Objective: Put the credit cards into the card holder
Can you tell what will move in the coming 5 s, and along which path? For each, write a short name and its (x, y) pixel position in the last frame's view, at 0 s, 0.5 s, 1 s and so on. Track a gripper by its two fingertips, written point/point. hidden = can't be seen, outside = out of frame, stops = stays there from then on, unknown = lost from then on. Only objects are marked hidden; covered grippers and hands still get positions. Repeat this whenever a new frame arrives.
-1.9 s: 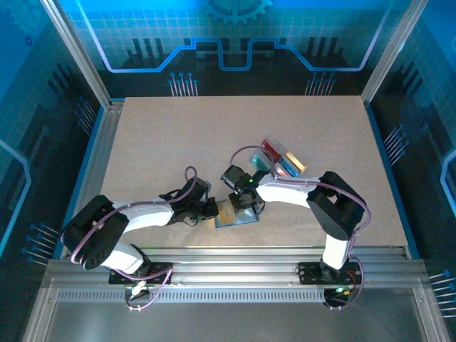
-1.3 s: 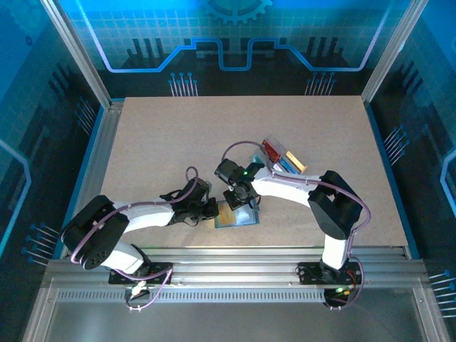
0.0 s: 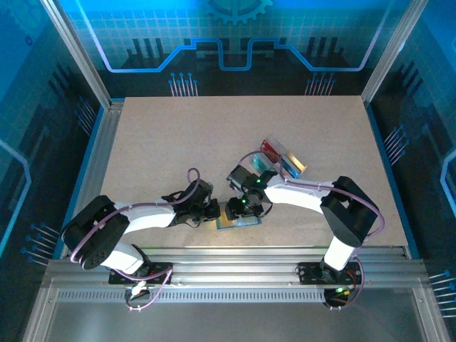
robot's left gripper: (218, 213)/(218, 213) (218, 213)/(218, 213) (218, 214)/(218, 214) (218, 215)/(218, 215) (201, 211)/(205, 209) (199, 204)/(203, 203) (224, 204)/(226, 204) (223, 210)/(224, 210) stops
robot's right gripper: (231, 217)/(244, 215) (237, 218)/(248, 216) (235, 209)/(235, 209) (227, 214)/(227, 214) (218, 213)/(226, 212) (218, 203)/(226, 201) (272, 169)/(286, 167) (294, 157)/(309, 155) (296, 155)/(308, 153) (299, 154)/(307, 153) (303, 153)/(305, 153)

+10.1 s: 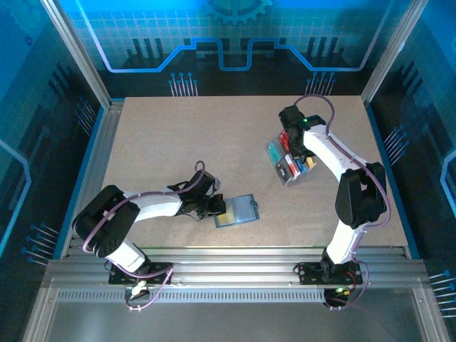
gold credit card: (306, 158) (305, 157) (304, 155) hidden (269, 165) (249, 188) (239, 195) (236, 199) (236, 203) (236, 210) (232, 212)
robot's right gripper: (309, 153)/(310, 152) (307, 153)/(307, 153) (306, 150)/(306, 150) (299, 144)/(299, 144) (270, 164)/(270, 164) (251, 188)/(252, 188) (242, 192)/(242, 192) (242, 197)/(242, 197) (240, 199)/(240, 199) (242, 209)/(242, 209) (238, 209)/(239, 209)

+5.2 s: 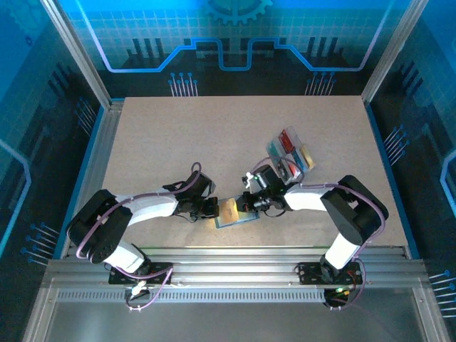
robot's right gripper: (236, 208)/(236, 208) (230, 210)/(231, 210) (233, 204)/(241, 202) (236, 201)/(241, 198) (240, 205)/(247, 200) (242, 203)/(242, 203) (236, 202)/(237, 202) (227, 209)/(233, 205) (242, 209)/(253, 205) (243, 214)/(253, 212) (239, 213)/(245, 212)

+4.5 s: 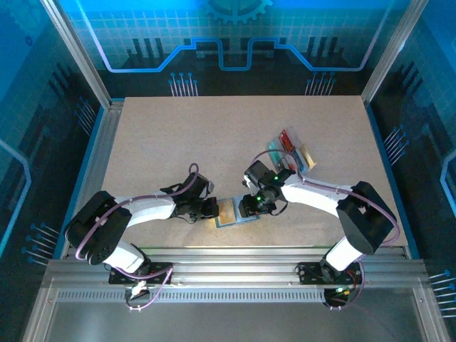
robot's left gripper: (217, 214)/(217, 214) (217, 214)/(217, 214) (217, 214)/(217, 214) (217, 214)/(217, 214) (209, 208)/(209, 208) (202, 204)/(203, 204) (202, 205)/(203, 205) (202, 206)/(203, 205) (210, 207)/(210, 207) (215, 210)/(215, 210) (215, 210)/(215, 210)
robot's right gripper: (244, 214)/(253, 212) (239, 213)/(245, 213) (240, 213)/(245, 212) (228, 214)/(231, 213) (220, 214)/(229, 212) (235, 202)/(238, 202) (224, 209)/(229, 208) (223, 211)/(229, 210) (222, 214)/(224, 214) (221, 213)/(225, 213) (240, 175)/(252, 173)

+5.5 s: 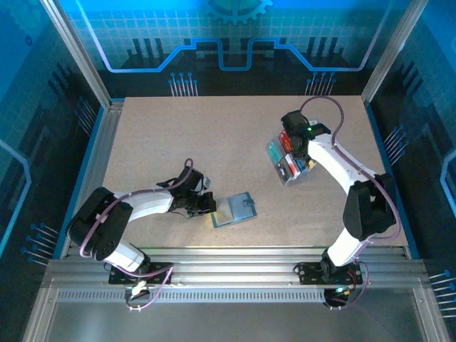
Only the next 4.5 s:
robot's right gripper: (305, 152)/(323, 151) (307, 153)/(323, 151) (309, 152)/(322, 151) (313, 149)/(319, 149) (314, 148)/(315, 148) (310, 148)/(310, 148) (308, 145)/(308, 145) (309, 142)/(310, 142) (310, 141)/(310, 141) (309, 145)/(309, 145)

